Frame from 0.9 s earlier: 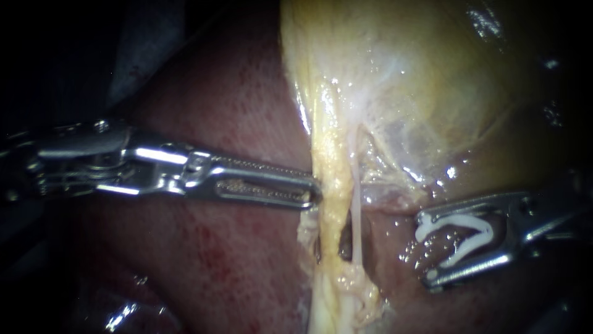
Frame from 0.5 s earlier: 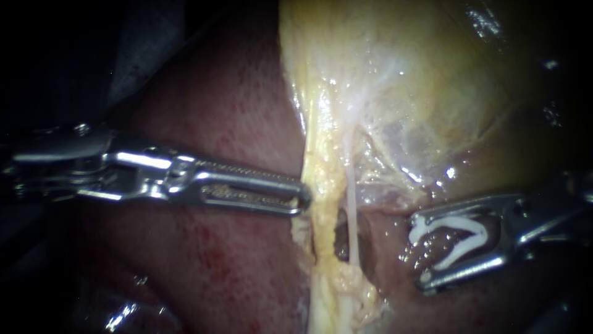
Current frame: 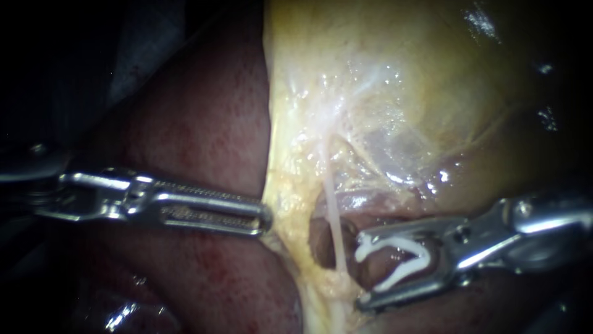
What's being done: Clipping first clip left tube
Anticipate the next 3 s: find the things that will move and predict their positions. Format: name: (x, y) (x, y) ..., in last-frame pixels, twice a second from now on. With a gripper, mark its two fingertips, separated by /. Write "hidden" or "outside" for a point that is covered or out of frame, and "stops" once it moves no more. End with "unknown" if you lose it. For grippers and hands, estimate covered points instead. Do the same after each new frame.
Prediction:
white surgical clip: (394, 258) (362, 263) (335, 271) (316, 284) (300, 294) (295, 294) (295, 292)
yellowish duct tube: (296, 225) (295, 232) (295, 237) (295, 239) stops
left gripper: (271, 213)/(268, 226) (270, 224)/(267, 237) (270, 231)/(267, 244) stops
right gripper: (359, 238)/(358, 307) (330, 241)/(327, 307) (306, 248)/(301, 311) (290, 262)/(284, 320) (275, 273)/(268, 327) (268, 278)/(264, 319) (266, 289)/(266, 302)

